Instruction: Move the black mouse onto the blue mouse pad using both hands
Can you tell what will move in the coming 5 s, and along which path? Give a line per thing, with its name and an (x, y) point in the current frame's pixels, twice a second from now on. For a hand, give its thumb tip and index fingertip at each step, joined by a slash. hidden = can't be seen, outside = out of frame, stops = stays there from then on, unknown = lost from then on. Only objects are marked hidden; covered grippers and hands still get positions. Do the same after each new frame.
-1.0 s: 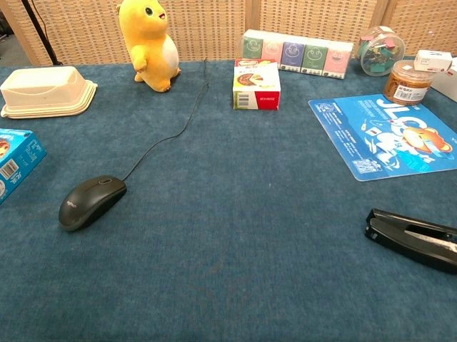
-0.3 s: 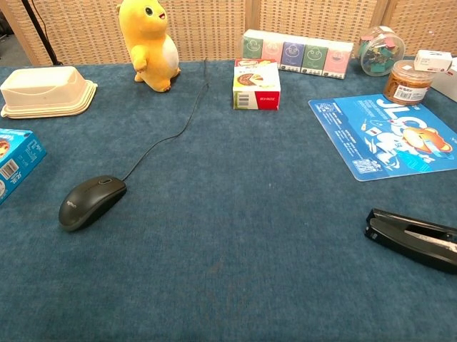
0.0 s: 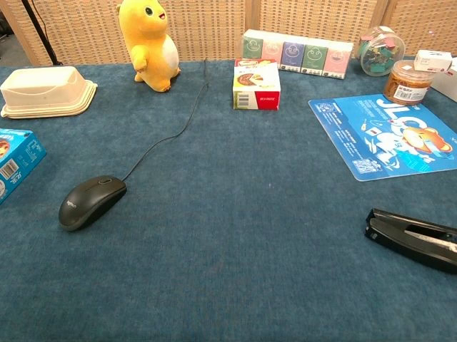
black wired mouse: (92, 202) (92, 202) (92, 202) (96, 202) (121, 188) (173, 152) (222, 145) (238, 159) stops
left robot hand: outside (32, 190)/(108, 151) (51, 205)/(128, 184) (71, 207)/(132, 191) (101, 191)/(145, 179) (154, 156)/(196, 142) (204, 142)/(254, 126) (201, 139)/(265, 105) (175, 133)/(241, 76) outside outside

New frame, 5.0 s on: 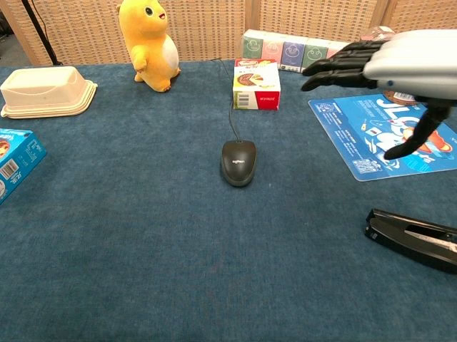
black wired mouse: (239, 162) (239, 162) (239, 162) (244, 162) (264, 152) (316, 125) (375, 114) (386, 123) (391, 126) (385, 130) (385, 130)
red and white snack box: (256, 85) (256, 85) (256, 85) (256, 85) (256, 85) (266, 84) (283, 81) stops
right robot hand: (385, 157)/(302, 88) (296, 170)/(211, 132) (279, 173)/(199, 164) (281, 170)/(220, 168) (282, 158)/(238, 161) (336, 129)/(294, 135) (396, 117)/(353, 123) (407, 126)/(364, 132) (413, 127)/(368, 135) (409, 118)/(352, 128) (415, 95)/(351, 96)

